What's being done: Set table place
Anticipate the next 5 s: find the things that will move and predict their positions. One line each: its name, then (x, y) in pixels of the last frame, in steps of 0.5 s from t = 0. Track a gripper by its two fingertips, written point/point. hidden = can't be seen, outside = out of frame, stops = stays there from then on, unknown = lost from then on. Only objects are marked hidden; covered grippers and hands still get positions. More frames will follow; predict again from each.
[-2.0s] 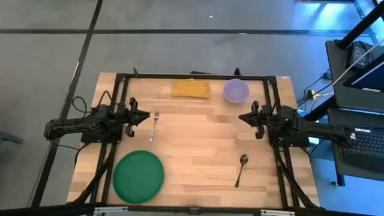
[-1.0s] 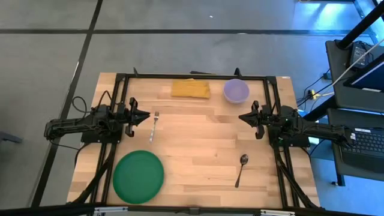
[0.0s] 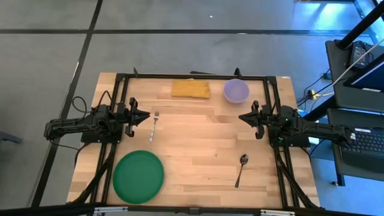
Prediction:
green plate: (139, 177) (139, 177) (139, 177) (139, 177) (139, 177) (139, 177) (139, 177) (139, 177) (139, 177) (144, 178) (173, 181)
robot's left gripper: (150, 114)/(150, 116) (150, 114)/(149, 115) (131, 94)/(131, 96) (120, 88)/(119, 89) (144, 115)/(144, 116) (148, 129)/(148, 131) (141, 137)/(141, 141) (148, 143)/(148, 148) (148, 151)/(147, 155) (150, 156)/(149, 157) (169, 152)/(169, 152)

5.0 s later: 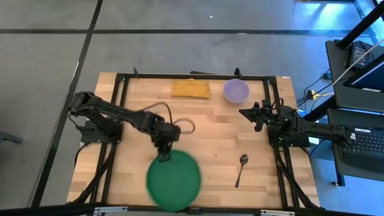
green plate: (173, 181) (193, 148) (199, 140) stops
robot's left gripper: (169, 152)/(169, 152) (185, 120)/(185, 120) (186, 125)/(186, 125) (192, 117)/(195, 120) (209, 98)/(211, 101) (212, 95)/(214, 98) stops
robot's right gripper: (239, 111)/(239, 111) (239, 111)/(239, 111) (239, 114)/(239, 113) (240, 109)/(240, 109) (250, 103)/(250, 103) (265, 95)/(265, 94) (261, 105)/(261, 105) (251, 102)/(254, 96) (235, 108)/(237, 104) (233, 102)/(235, 98) (227, 101)/(230, 98)

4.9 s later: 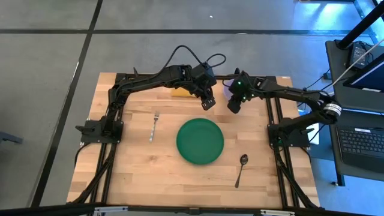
purple bowl: (236, 91) (236, 91) (237, 93) (235, 98) (219, 118) (205, 132) (200, 137) stops
robot's left gripper: (212, 95)/(214, 98) (212, 95)/(214, 98) (212, 95)/(214, 98) (210, 92)/(212, 95) (187, 71)/(189, 75) (163, 72)/(166, 75) (166, 77)/(169, 80) (167, 82)/(171, 86) (177, 89)/(181, 93) (180, 85)/(184, 89) (167, 90)/(170, 92)
robot's right gripper: (229, 102)/(231, 98) (227, 101)/(230, 97) (229, 99)/(229, 99) (230, 109)/(230, 109) (212, 133)/(212, 133) (199, 148)/(199, 147) (200, 154)/(200, 153) (200, 156)/(200, 152) (198, 146)/(197, 143) (212, 124)/(212, 120) (235, 94)/(237, 90)

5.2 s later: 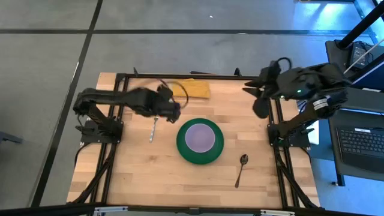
silver fork: (154, 126) (154, 126) (154, 126) (154, 126) (154, 126) (154, 126) (156, 129) (162, 136) (169, 142) stops
robot's left gripper: (165, 102)/(169, 105) (156, 120)/(160, 121) (156, 127)/(160, 128) (155, 127)/(160, 129) (154, 127)/(159, 128) (152, 127)/(157, 127) (155, 127)/(156, 127) (167, 134)/(168, 134) (171, 143)/(171, 143) (168, 143)/(172, 142) (165, 131)/(169, 130)
robot's right gripper: (243, 90)/(245, 86) (248, 88)/(250, 84) (248, 88)/(250, 84) (248, 88)/(250, 84) (248, 88)/(250, 84) (244, 92)/(246, 88) (243, 94)/(244, 90) (243, 94)/(244, 90) (245, 93)/(246, 89) (246, 93)/(247, 89) (251, 117)/(252, 114)

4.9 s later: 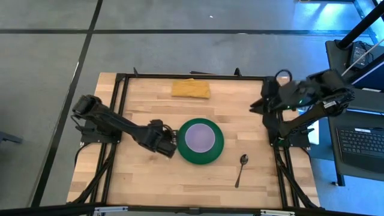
dark metal spoon: (241, 170) (241, 170) (241, 170) (241, 170) (241, 170) (241, 171) (242, 163) (235, 155) (227, 148) (213, 146) (206, 146)
robot's left gripper: (166, 134)/(170, 134) (158, 115)/(161, 115) (156, 103)/(159, 104) (157, 102)/(159, 103) (157, 103)/(159, 103) (158, 103)/(160, 103) (163, 102)/(164, 103) (167, 103)/(167, 103) (166, 102)/(167, 102) (161, 93)/(163, 93) (159, 91)/(161, 92)
robot's right gripper: (250, 111)/(251, 108) (241, 149)/(244, 148) (241, 171)/(244, 171) (241, 170)/(244, 170) (239, 171)/(242, 171) (240, 170)/(240, 170) (242, 163)/(242, 163) (238, 156)/(238, 156) (227, 146)/(227, 146) (214, 148)/(214, 148) (206, 148)/(206, 148)

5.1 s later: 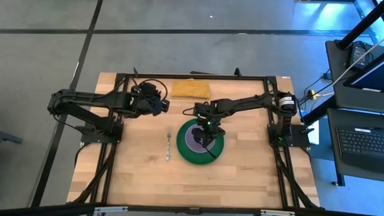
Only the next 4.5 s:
robot's left gripper: (159, 91)/(161, 92) (160, 91)/(161, 92) (161, 93)/(161, 93) (160, 93)/(161, 93) (160, 92)/(162, 93) (160, 92)/(162, 93) (160, 93)/(162, 93) (161, 93)/(161, 93) (161, 90)/(161, 90) (125, 62)/(126, 63)
robot's right gripper: (204, 148)/(204, 148) (202, 145)/(202, 145) (201, 145)/(201, 145) (201, 145)/(201, 144) (201, 140)/(202, 140) (202, 139)/(203, 138) (198, 119)/(198, 117) (212, 115)/(212, 114) (228, 116)/(228, 114) (262, 111)/(261, 109)

